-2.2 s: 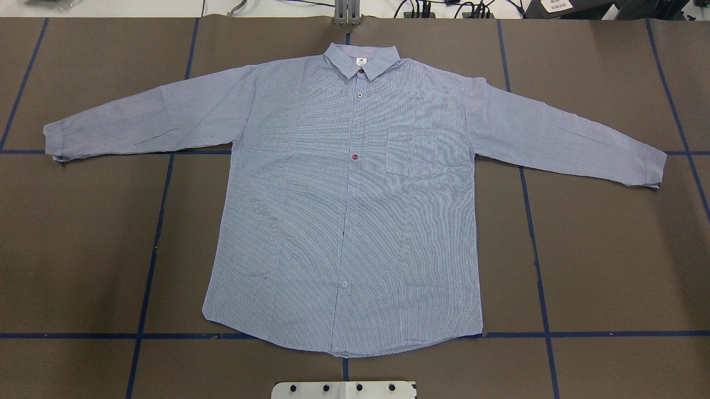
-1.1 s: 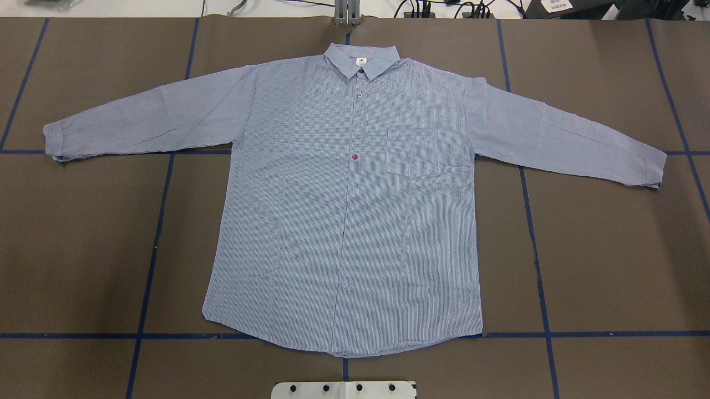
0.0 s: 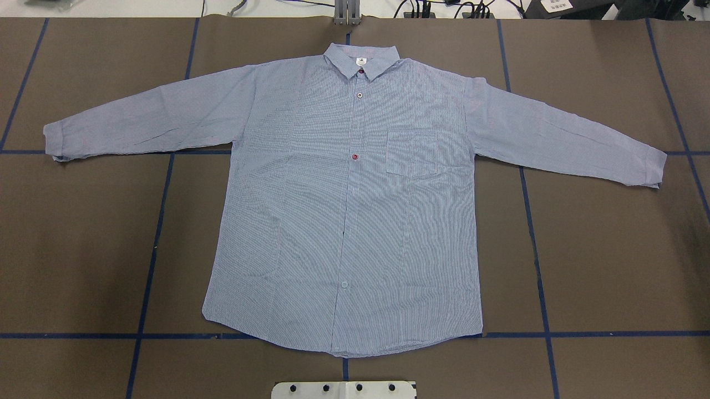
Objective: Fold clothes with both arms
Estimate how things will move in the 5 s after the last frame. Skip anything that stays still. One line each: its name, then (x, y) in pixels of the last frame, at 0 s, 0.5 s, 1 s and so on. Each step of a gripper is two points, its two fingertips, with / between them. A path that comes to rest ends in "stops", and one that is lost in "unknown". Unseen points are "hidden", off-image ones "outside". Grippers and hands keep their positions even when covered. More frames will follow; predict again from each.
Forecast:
robot's right gripper: outside (685, 177)/outside (660, 180)/(695, 178) (651, 179)/(682, 177) (649, 178)/(672, 177) (648, 181)/(668, 180) (652, 183)/(665, 182) (657, 181)/(658, 181) (647, 166)/(647, 166) (601, 128)/(601, 128) (506, 89)/(506, 89)

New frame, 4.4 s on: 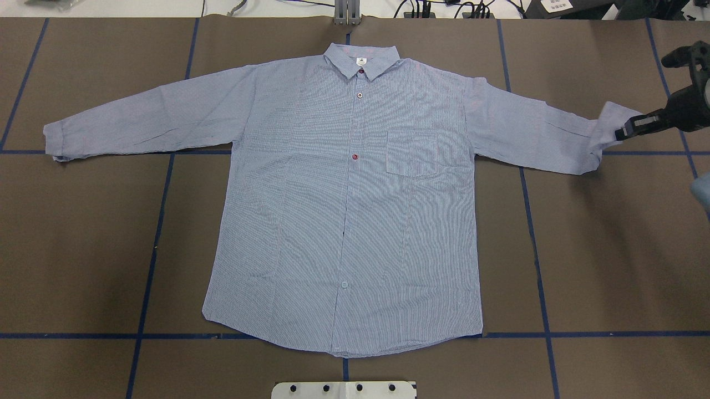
light blue striped shirt: (348, 188) (340, 190) (333, 192) (330, 193) stops
robot's right gripper: (616, 136)/(616, 136) (523, 95)/(523, 95) (432, 72)/(433, 72) (347, 70)/(347, 70) (301, 88)/(301, 88) (299, 113)/(299, 113) (266, 117)/(281, 114) (254, 119)/(295, 112) (306, 98)/(347, 96) (384, 78)/(423, 81) (426, 73)/(464, 74)

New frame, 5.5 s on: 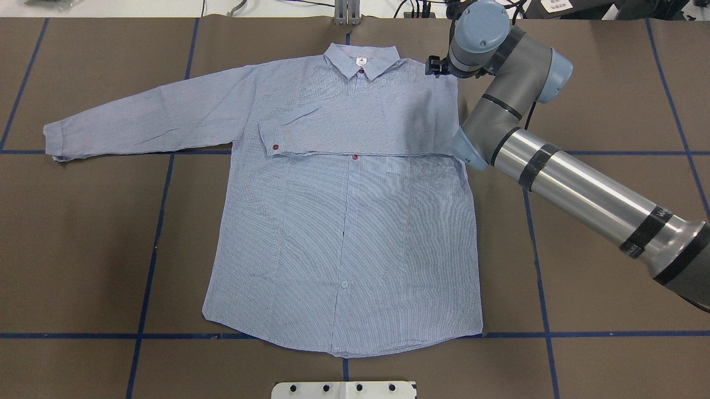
light blue striped shirt: (327, 194) (327, 194) (327, 194) (331, 193) (339, 188) stops
robot's left gripper: outside outside outside outside outside outside outside outside/(17, 115) (13, 136)/(51, 128) (39, 140)/(71, 133) (50, 138)/(74, 133)
robot's right gripper: (439, 74)/(475, 74) (446, 75)/(471, 75) (451, 77)/(464, 77) (459, 75)/(459, 75) (478, 68)/(479, 68) (476, 66)/(483, 66) (463, 55)/(495, 54) (480, 53)/(522, 56) (518, 74)/(568, 71) (548, 97)/(599, 89) (556, 105)/(606, 96)

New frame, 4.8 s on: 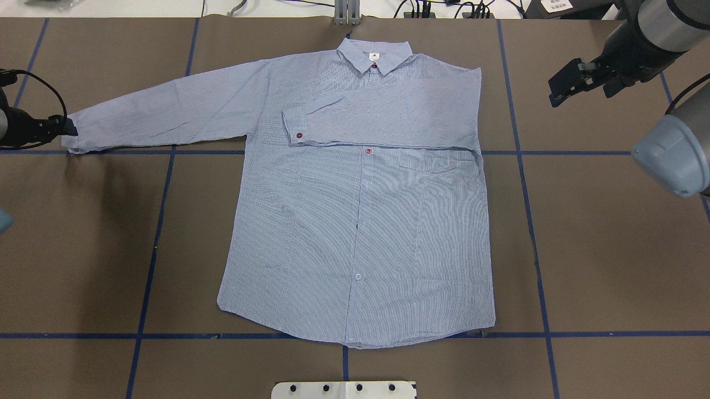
light blue striped shirt: (343, 186) (343, 186) (343, 186) (343, 186) (343, 186) (345, 187) (350, 189) (357, 192) (363, 195) stops
robot's left gripper: (48, 138)/(74, 132) (55, 138)/(70, 134) (56, 139)/(69, 136) (60, 140)/(68, 138) (72, 134)/(72, 134) (97, 112)/(97, 112) (173, 80)/(173, 80) (269, 68)/(269, 68) (338, 55)/(338, 55) (358, 64)/(358, 64) (372, 86)/(372, 85)
robot's right gripper: (554, 103)/(603, 94) (557, 107)/(607, 98) (557, 107)/(607, 99) (557, 107)/(607, 99) (560, 110)/(609, 101) (567, 129)/(616, 122) (564, 158)/(613, 152) (581, 177)/(628, 172) (587, 183)/(634, 178) stops

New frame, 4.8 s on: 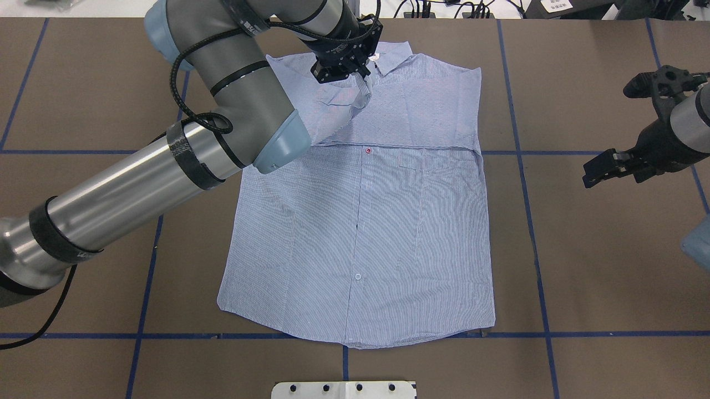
robot's left gripper: (367, 77)/(367, 77) (380, 97)/(380, 97) (404, 131)/(404, 131) (417, 146)/(419, 144) (398, 153)/(428, 134) (343, 161)/(383, 142) (280, 177)/(323, 162) (269, 181)/(312, 166) stops
robot's right gripper: (586, 183)/(633, 178) (586, 184)/(633, 179) (586, 184)/(633, 179) (585, 184)/(632, 179) (579, 181)/(626, 176) (516, 197)/(561, 197) (472, 250)/(516, 253) (472, 284)/(516, 288) (469, 310)/(511, 312) (468, 318)/(506, 319) (472, 319)/(503, 321)

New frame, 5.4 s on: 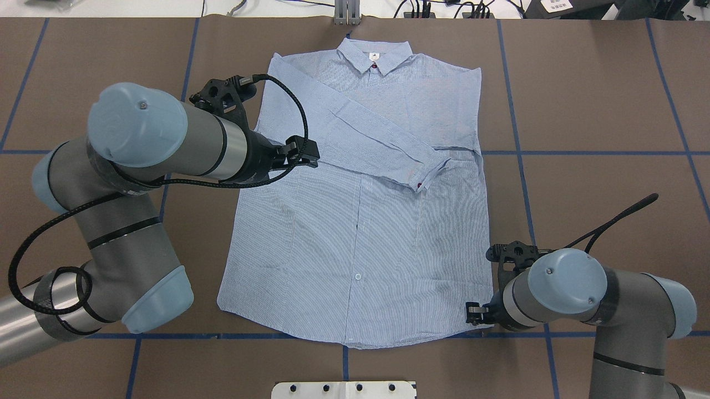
robot's left gripper: (270, 177)/(313, 162) (270, 176)/(313, 161) (270, 175)/(313, 160) (269, 174)/(313, 159) (269, 174)/(312, 159) (255, 186)/(298, 171) (227, 248)/(271, 237) (212, 278)/(253, 269) (212, 282)/(249, 276) (211, 281)/(247, 278) (209, 283)/(244, 283)
robot's right gripper: (475, 320)/(502, 321) (477, 322)/(501, 323) (479, 323)/(502, 324) (484, 324)/(496, 325) (487, 325)/(488, 325) (481, 322)/(482, 322) (476, 312)/(477, 312) (473, 308)/(473, 308) (473, 306)/(473, 306) (473, 304)/(474, 304) (475, 300)/(475, 300)

